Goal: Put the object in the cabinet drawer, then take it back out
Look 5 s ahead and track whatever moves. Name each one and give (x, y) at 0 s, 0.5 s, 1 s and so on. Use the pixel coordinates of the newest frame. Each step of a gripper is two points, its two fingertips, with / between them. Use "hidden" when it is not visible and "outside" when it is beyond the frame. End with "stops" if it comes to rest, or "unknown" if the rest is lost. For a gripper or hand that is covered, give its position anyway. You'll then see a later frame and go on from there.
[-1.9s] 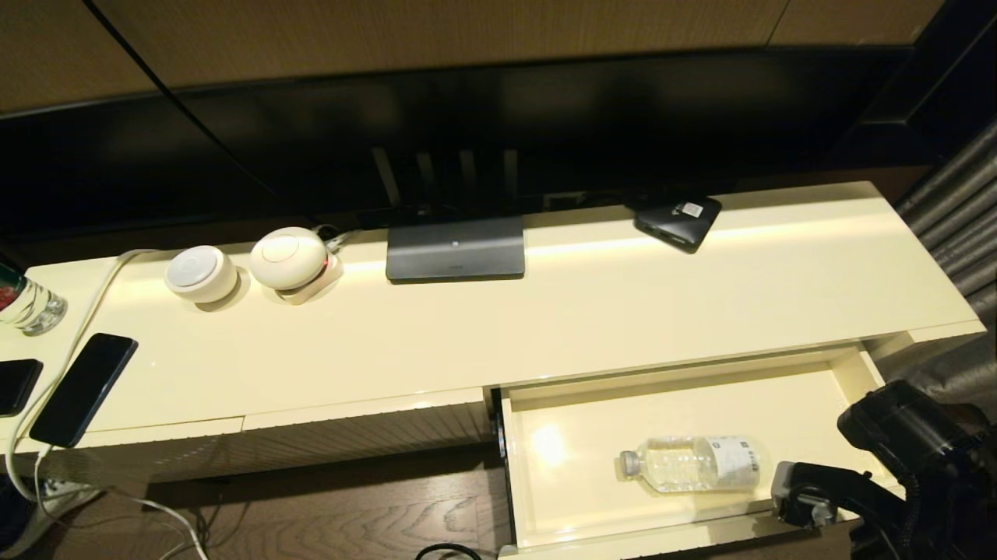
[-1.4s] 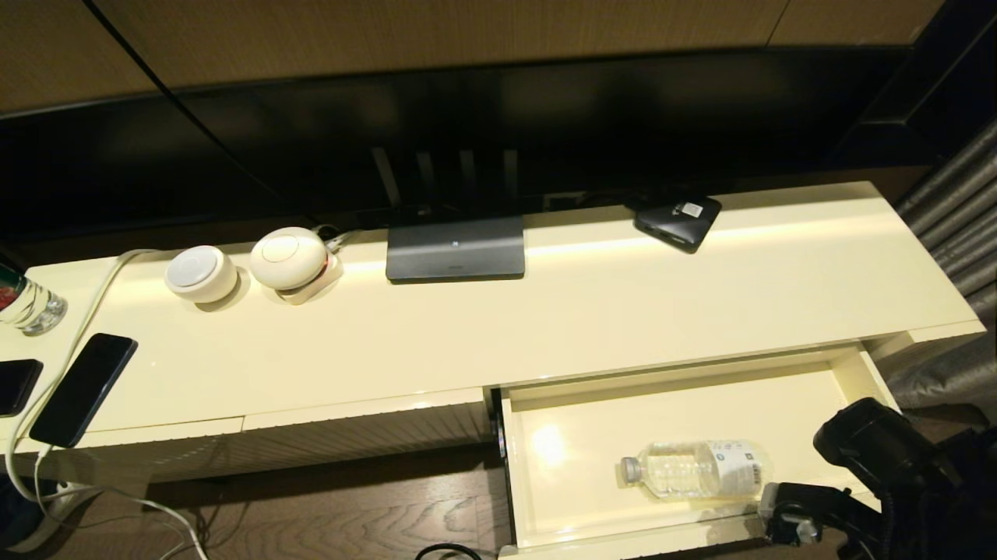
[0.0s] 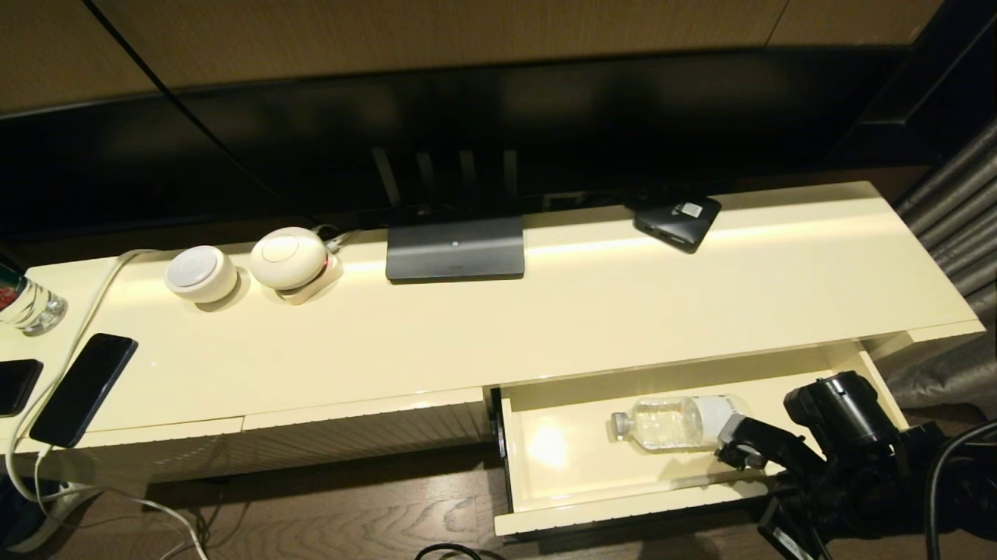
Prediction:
clear plastic water bottle with white label: (681, 423) (673, 402) (670, 393) hidden hidden hidden hidden hidden hidden hidden hidden
cream cabinet drawer: (703, 420) (696, 397) (691, 379) (686, 362) (681, 346) (678, 337) stops
robot's right gripper: (747, 504)/(748, 503) (741, 467)/(741, 465) (731, 438)/(732, 437) (720, 411)/(722, 410) (708, 391)/(709, 390) (704, 379)/(705, 378) (717, 392)/(718, 391) (754, 419)/(755, 418) (802, 459)/(803, 458) (849, 483)/(850, 482) (844, 490)/(845, 488)

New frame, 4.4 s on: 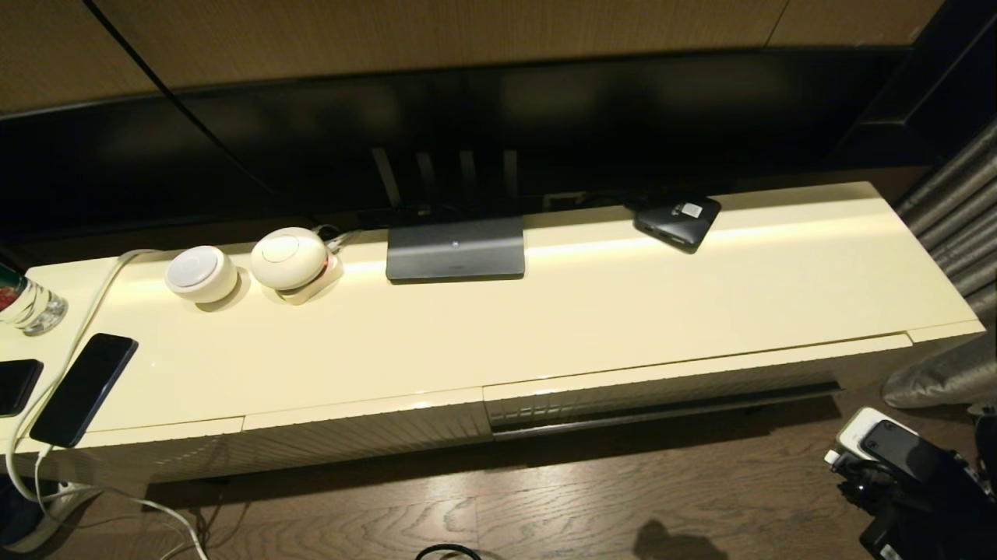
robot's right gripper: (840, 481)/(842, 479) (854, 490)/(855, 489) (803, 474)/(804, 472) (776, 466)/(776, 464) (761, 505)/(760, 503) (756, 514)/(755, 512) (763, 523)/(761, 493) (770, 547)/(754, 472) (769, 552)/(739, 465) (750, 541)/(722, 456) (733, 529)/(708, 448)

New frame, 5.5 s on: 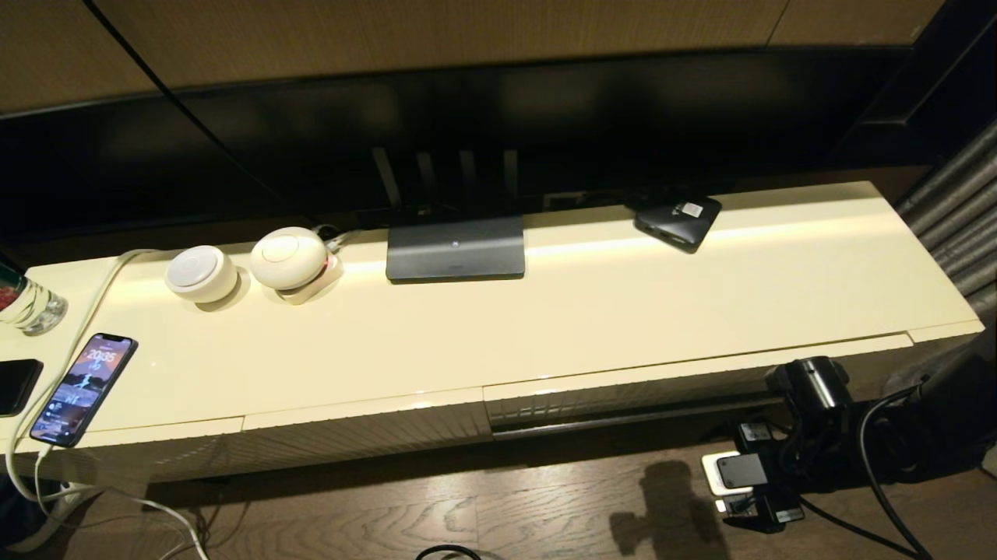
clear plastic water bottle with white label: hidden hidden hidden hidden hidden hidden hidden (667, 353) (669, 361) (670, 376) (671, 386)
cream cabinet drawer: (678, 336) (678, 336) (678, 336) (678, 336) (678, 336) (679, 340) (683, 354) (689, 376) (694, 390) stops
robot's right gripper: (724, 515)/(700, 438) (712, 496)/(693, 423) (703, 475)/(686, 406) (698, 467)/(683, 399) (698, 474)/(682, 406) (700, 490)/(682, 421) (712, 522)/(688, 448) (728, 558)/(699, 479) outside/(711, 504) outside/(713, 491) outside/(726, 486)

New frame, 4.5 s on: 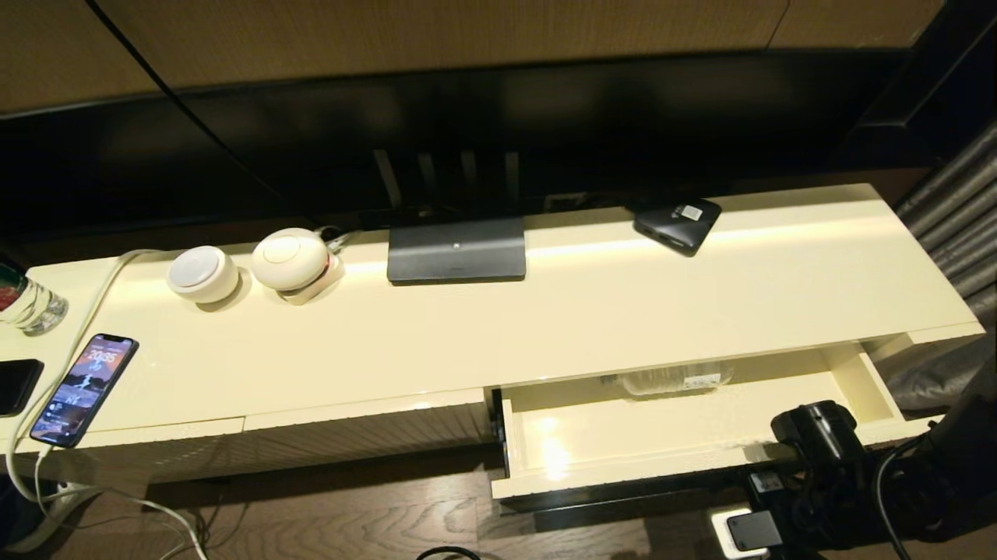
clear plastic water bottle with white label: (670, 375) (671, 385) (671, 389) (677, 405) (679, 413) (677, 408) (676, 405) (676, 408) (676, 408) (680, 411) (688, 436)
cream cabinet drawer: (695, 394) (695, 394) (695, 394) (695, 394) (695, 394) (695, 394) (695, 394) (695, 394) (695, 394) (700, 408) (706, 428)
robot's right gripper: outside/(713, 493) outside/(725, 486) outside/(768, 520) outside (880, 553)/(879, 550) (832, 492)/(832, 490) (774, 449)/(774, 448) (737, 418)/(738, 417) (724, 430)/(725, 429) (731, 449)/(732, 449) (757, 488)/(758, 487)

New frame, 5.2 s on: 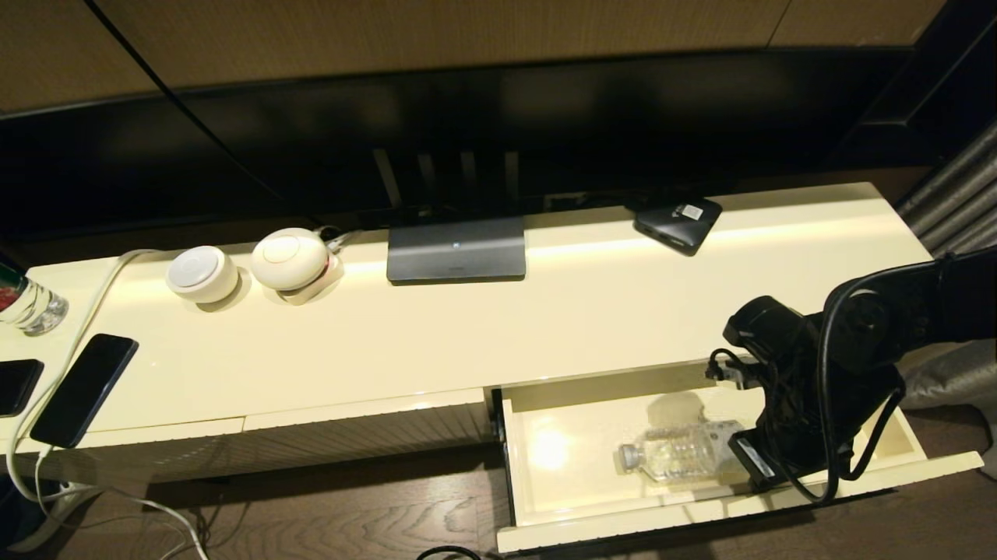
clear plastic water bottle with white label: (692, 453) (698, 473) stops
robot's right gripper: (762, 502)/(763, 501) (763, 523)/(765, 522) (755, 509)/(756, 508) (746, 462)/(748, 461) (771, 427)/(772, 426) (813, 429)/(813, 427) (780, 424)/(780, 422) (738, 421)/(737, 420) (729, 415)/(728, 414) (726, 406)/(723, 400) (731, 424)/(712, 380)

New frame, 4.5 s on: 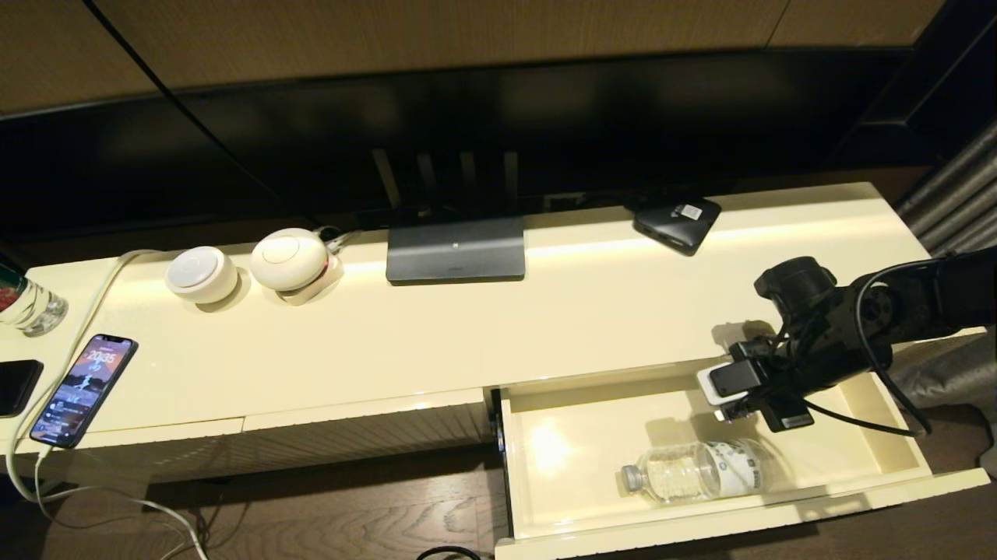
robot's right gripper: (726, 408)/(722, 398) (731, 424)/(711, 379) (732, 430)/(708, 376) (732, 429)/(707, 374) (740, 423)/(712, 368) (739, 423)/(710, 368) (732, 414)/(714, 374) (734, 405)/(733, 404) (739, 404)/(738, 402) (739, 397)/(739, 396) (737, 418)/(736, 416)

